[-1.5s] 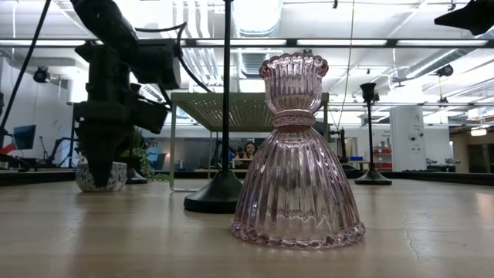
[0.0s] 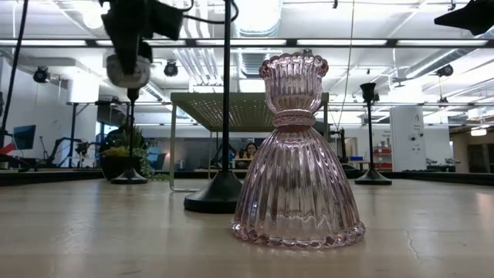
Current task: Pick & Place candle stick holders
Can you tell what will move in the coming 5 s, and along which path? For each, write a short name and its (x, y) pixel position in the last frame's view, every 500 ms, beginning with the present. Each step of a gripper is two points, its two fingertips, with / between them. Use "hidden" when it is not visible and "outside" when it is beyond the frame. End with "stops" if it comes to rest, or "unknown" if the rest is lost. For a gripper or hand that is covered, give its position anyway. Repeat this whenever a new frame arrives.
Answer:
blue and white patterned ceramic holder: (128, 71) (156, 74) (183, 77) (205, 80) (205, 83) stops
robot's left gripper: (138, 81)/(133, 65) (186, 78)/(179, 63) (207, 87)/(201, 72) (212, 90)/(205, 77) (213, 96)/(206, 83) (216, 97)/(209, 85) (216, 97)/(209, 84) (213, 92)/(205, 75) (208, 50)/(204, 28) (177, 31)/(179, 15) (158, 38)/(167, 17)

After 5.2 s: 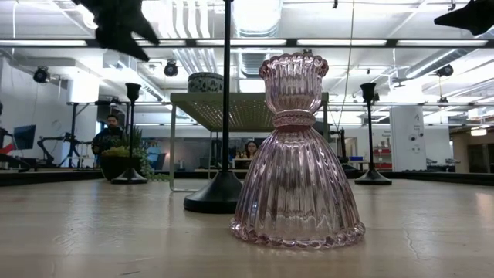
short black candlestick holder: (130, 134) (130, 134) (130, 134) (130, 134) (131, 133) (133, 130) (154, 69) (184, 46) (218, 61) (221, 68) (224, 76)
robot's left gripper: (147, 53)/(157, 36) (113, 77)/(134, 69) (106, 107)/(131, 106) (113, 115)/(141, 113) (130, 123)/(147, 120) (143, 120)/(144, 120) (166, 54)/(166, 53) (201, 19)/(201, 19) (227, 51)/(227, 50) (232, 67)/(232, 67) (234, 72)/(235, 72)

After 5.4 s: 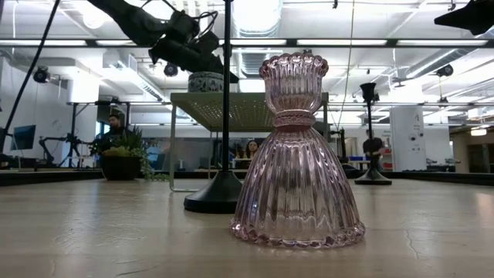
robot's left gripper: (236, 75)/(236, 75) (236, 76)/(236, 74) (222, 74)/(224, 69) (178, 60)/(179, 53) (156, 55)/(158, 46) (159, 60)/(161, 48) (159, 60)/(160, 48) (154, 78)/(153, 74) (149, 94)/(149, 91) stops
robot's right gripper: outside/(433, 21) outside/(433, 21) outside/(433, 21) outside/(433, 21) outside/(433, 21) outside/(431, 12) outside (390, 32)/(396, 49) (385, 86)/(404, 95) (384, 97)/(402, 103) (373, 97)/(393, 111)

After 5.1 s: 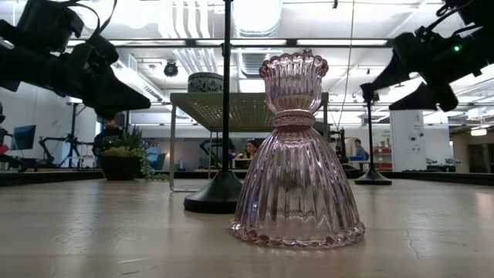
short black candlestick holder: (371, 134) (371, 134) (371, 134) (371, 134) (371, 134) (353, 97) (330, 51) (297, 67) (290, 73) (283, 80) (280, 81)
robot's right gripper: (368, 90)/(387, 108) (367, 99)/(386, 110) (368, 117)/(391, 121) (355, 123)/(378, 129) (354, 125)/(363, 126) (342, 88)/(342, 88) (318, 44)/(319, 44) (287, 58)/(287, 58) (275, 69)/(275, 69) (274, 75)/(274, 75) (271, 75)/(271, 75)

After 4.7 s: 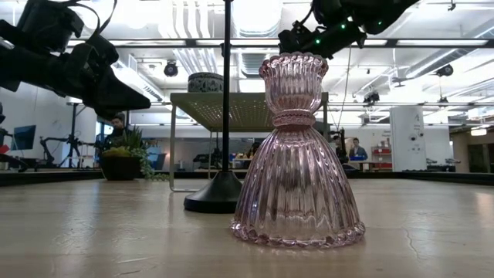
tall black candlestick holder: (225, 100) (225, 100) (225, 100) (225, 100) (225, 100) (225, 100) (225, 100) (225, 100) (225, 100) (225, 100) (228, 77)
robot's right gripper: (273, 76)/(273, 76) (270, 75)/(271, 75) (269, 75)/(273, 78) (274, 65)/(282, 71) (309, 53)/(315, 60) (359, 12)/(354, 25) outside (320, 0)/(317, 12) (270, 12)/(268, 37) (231, 9)/(232, 33) (222, 11)/(224, 23)

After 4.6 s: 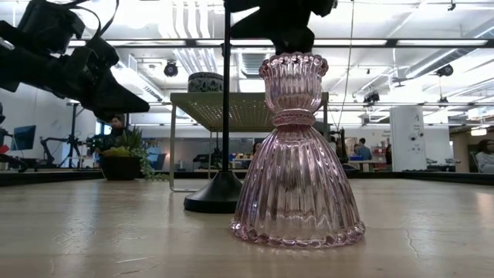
tall black candlestick holder: (225, 100) (229, 71) (233, 41) (237, 12) (240, 20) (244, 28) (248, 36) stops
robot's right gripper: (229, 9)/(231, 30) (222, 14)/(223, 21) outside outside outside outside (246, 2)/(246, 2) (248, 4)/(248, 4) (254, 0)/(254, 0) outside (248, 3)/(248, 3)

